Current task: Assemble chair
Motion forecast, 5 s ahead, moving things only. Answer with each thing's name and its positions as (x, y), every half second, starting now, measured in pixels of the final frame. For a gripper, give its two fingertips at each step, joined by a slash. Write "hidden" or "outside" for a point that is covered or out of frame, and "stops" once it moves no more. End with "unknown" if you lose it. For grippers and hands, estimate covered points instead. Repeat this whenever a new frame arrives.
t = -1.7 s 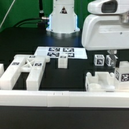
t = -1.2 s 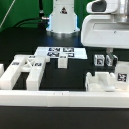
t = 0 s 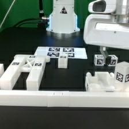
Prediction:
gripper: (110, 64)/outside (108, 66)/outside (113, 67)/outside (119, 67)/outside (118, 66)/outside (120, 64)/outside (119, 63)/outside (110, 63)/outside (108, 65)/outside (113, 66)/outside (116, 66)/outside

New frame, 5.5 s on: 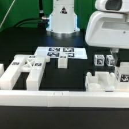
white chair leg with tags: (123, 77) (116, 78) (118, 78) stops
white chair seat: (106, 84) (100, 83) (102, 84) stops
gripper: (119, 66)/outside (113, 64)/(125, 67) (108, 58)/outside (85, 42)/(112, 46) (80, 42)/(106, 45) (57, 48)/(80, 50) (52, 52)/(74, 54) (49, 58)/(70, 60) (50, 56)/(71, 57) stops

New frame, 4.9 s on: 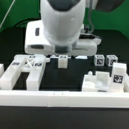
white chair leg with tags: (63, 60) (63, 60) (63, 60) (63, 60) hidden hidden hidden hidden hidden (83, 45) (85, 52)
gripper: (50, 57)/(70, 57) (51, 58)/(71, 58) (51, 60)/(72, 60) (54, 61)/(74, 61) (55, 63)/(74, 63) (55, 63)/(74, 64) (60, 63)/(70, 63) (63, 59)/(72, 60) (70, 51)/(80, 52) (76, 49)/(86, 50) (80, 50)/(90, 51)

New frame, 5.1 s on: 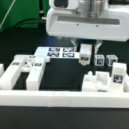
white chair leg with tags: (85, 54) (90, 54) (91, 57) (90, 61) (92, 67) (91, 70) (90, 72) (89, 72) stops
gripper: (80, 51)/(91, 52) (85, 47)/(96, 47) (86, 47)/(98, 48) (84, 50)/(97, 51) (87, 59)/(99, 59) (86, 61)/(98, 62) (85, 63)/(97, 64) (78, 61)/(104, 62) (75, 52)/(103, 54) (74, 55)/(102, 56) (75, 57)/(102, 58)

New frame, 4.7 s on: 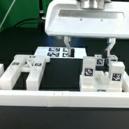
white chair leg with tags: (116, 76) (116, 76) (116, 76) (116, 76) (118, 76) (121, 76) (122, 76) stops
white chair leg with tags: (89, 72) (89, 72) (89, 72) (88, 72) (89, 72) (92, 72) (94, 72) (95, 72) (96, 73) stops
white chair seat: (100, 83) (100, 83) (100, 83) (100, 83) (101, 83) (104, 83) (105, 83) stops
gripper: (74, 57)/(102, 58) (75, 58)/(103, 59) (72, 60)/(100, 60) (79, 60)/(95, 60) (81, 59)/(93, 60) (88, 59)/(98, 61) (89, 58)/(96, 61) (95, 59)/(98, 62) (92, 57)/(104, 64) (87, 58)/(109, 64) (84, 63)/(111, 66)

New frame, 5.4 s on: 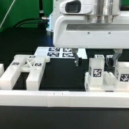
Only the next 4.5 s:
gripper: (82, 65)/(108, 65) (88, 65)/(101, 65) (90, 65)/(101, 66) (92, 64)/(101, 67) (94, 64)/(100, 68) (91, 62)/(102, 70) (85, 63)/(107, 70) (82, 64)/(108, 67) (81, 66)/(108, 65) (82, 66)/(107, 65)

